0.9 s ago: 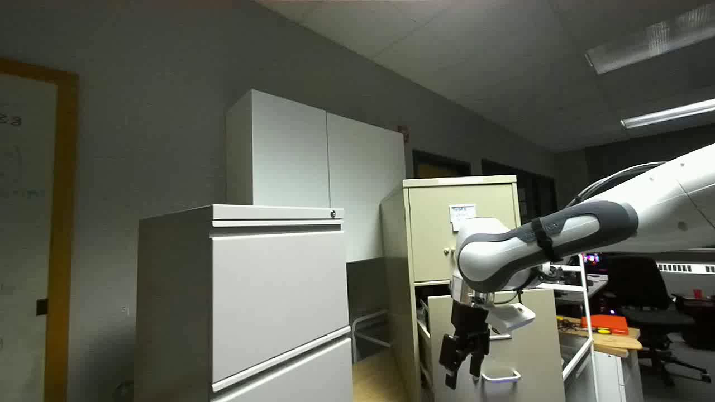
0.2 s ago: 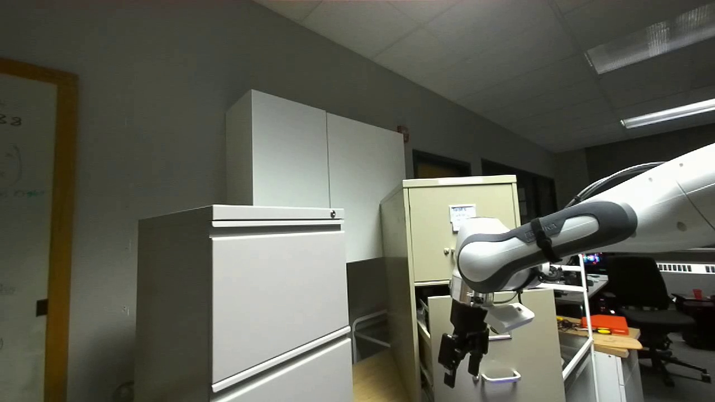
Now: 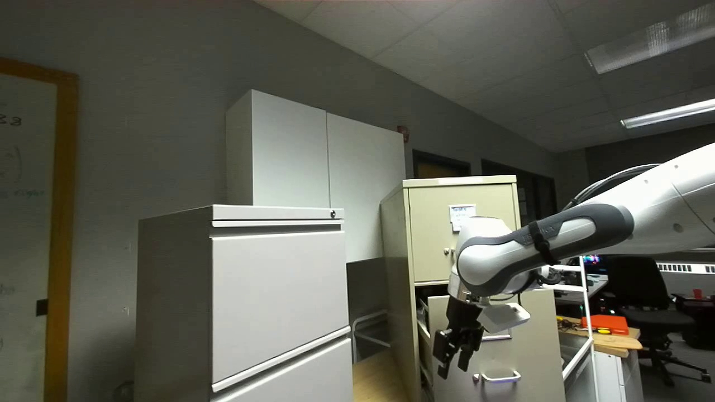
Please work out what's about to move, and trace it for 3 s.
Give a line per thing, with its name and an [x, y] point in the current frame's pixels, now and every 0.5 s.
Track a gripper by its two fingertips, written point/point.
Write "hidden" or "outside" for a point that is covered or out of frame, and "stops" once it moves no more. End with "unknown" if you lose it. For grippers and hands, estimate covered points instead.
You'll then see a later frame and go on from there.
beige filing cabinet drawer: [489, 349] [489, 349] [489, 349] [484, 343] [478, 337] [475, 334] [474, 332]
gripper: [463, 369]/[444, 377] [442, 341]/[436, 341] [448, 339]/[448, 339] [440, 333]/[440, 332] [434, 325]/[434, 325] stops

